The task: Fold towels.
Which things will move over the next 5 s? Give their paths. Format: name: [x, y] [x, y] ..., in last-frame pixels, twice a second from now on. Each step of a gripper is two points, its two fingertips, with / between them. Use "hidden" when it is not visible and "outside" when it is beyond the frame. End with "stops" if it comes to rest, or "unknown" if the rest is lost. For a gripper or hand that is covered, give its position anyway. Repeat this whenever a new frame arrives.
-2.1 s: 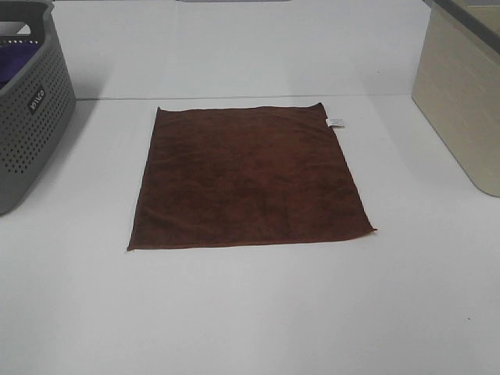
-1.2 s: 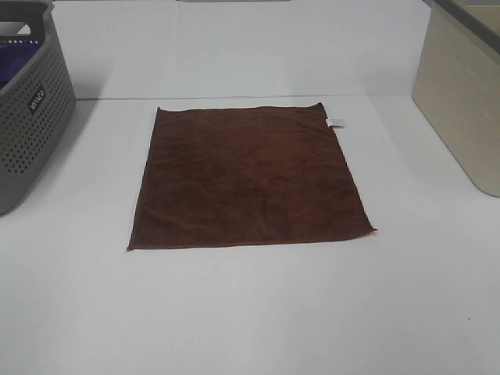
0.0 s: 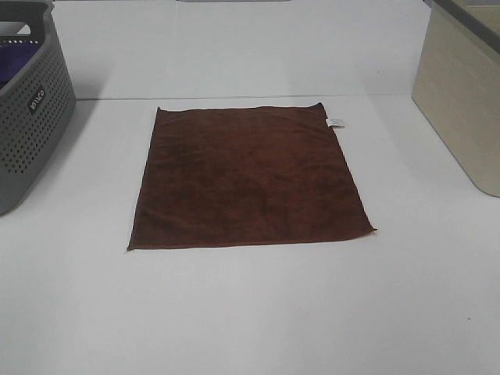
left gripper: outside outside outside outside outside outside [43, 188]/[7, 214] [103, 201]/[61, 224] [142, 198]/[111, 225] [166, 198]/[136, 226] [188, 198]/[157, 226]
right gripper: outside outside outside outside outside outside [448, 163]/[491, 181] [378, 188]/[427, 203] [386, 190]/[424, 212] [357, 197]/[393, 219] [323, 204]/[357, 225]

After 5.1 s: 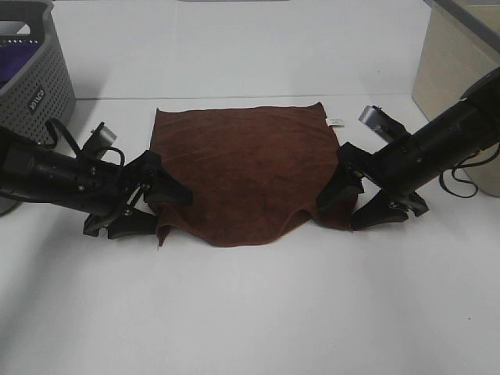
brown towel: [247, 174] [245, 175] [242, 181] [231, 191] [227, 191] [227, 190] [233, 203] [235, 201] [235, 186] [235, 176] [235, 174]
left gripper: [191, 198]/[160, 227] [174, 219]/[164, 227] [150, 231]/[145, 236] [135, 240]/[131, 246] [134, 241]/[130, 247] [135, 244]/[131, 249] [131, 255]/[126, 260] [132, 225]/[127, 230] [141, 180]/[137, 185] [153, 150]/[149, 155] [171, 140]/[148, 149]
right gripper: [319, 205]/[352, 226] [333, 216]/[344, 224] [353, 227]/[358, 232] [349, 234]/[375, 245] [313, 235]/[342, 248] [315, 236]/[327, 243] [344, 262]/[348, 267] [346, 234]/[351, 239] [333, 182]/[338, 186] [322, 155]/[327, 157] [301, 147]/[332, 152]

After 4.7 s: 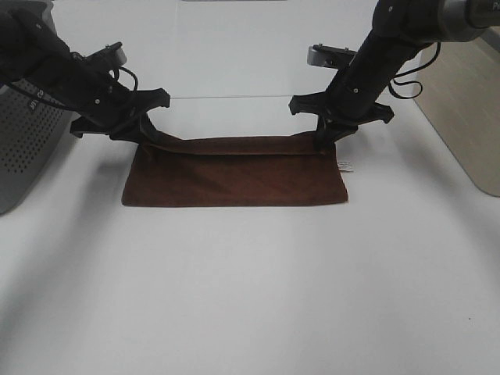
brown towel: [235, 173] [235, 175] [235, 175] [235, 175] [237, 175] [206, 170] [225, 167] [242, 167] stops
left gripper: [157, 140]/[152, 145] [178, 140]/[146, 151] [169, 149]/[130, 164] [152, 159]/[111, 179] [179, 161]/[153, 172] [139, 148]/[131, 154] [190, 124]/[185, 128] [246, 135]/[241, 139] [237, 101]/[211, 112] [211, 66]/[165, 84] [186, 78]/[137, 91]
right gripper: [319, 145]/[323, 148] [293, 147]/[336, 154] [304, 149]/[358, 155] [324, 151]/[382, 154] [337, 158]/[397, 159] [343, 164]/[404, 164] [345, 165]/[405, 165] [345, 165]/[405, 165] [309, 133]/[366, 146] [258, 100]/[311, 125] [192, 97]/[248, 119]

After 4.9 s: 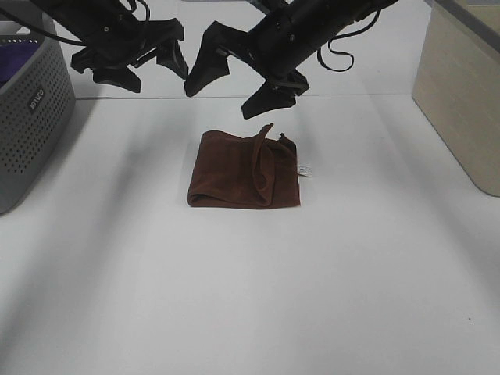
left gripper: [187, 77]/[138, 91] [179, 83]/[130, 92] [170, 88]/[121, 94] [164, 91]/[114, 94] [161, 89]/[111, 91] [122, 45]/[63, 42] outside outside outside outside outside
right gripper: [188, 94]/[245, 116] [212, 115]/[268, 133] [236, 137]/[290, 150] [265, 151]/[318, 159] [298, 145]/[355, 144] [322, 105]/[388, 102] [368, 106]/[446, 102] [440, 215]/[495, 213] outside outside outside

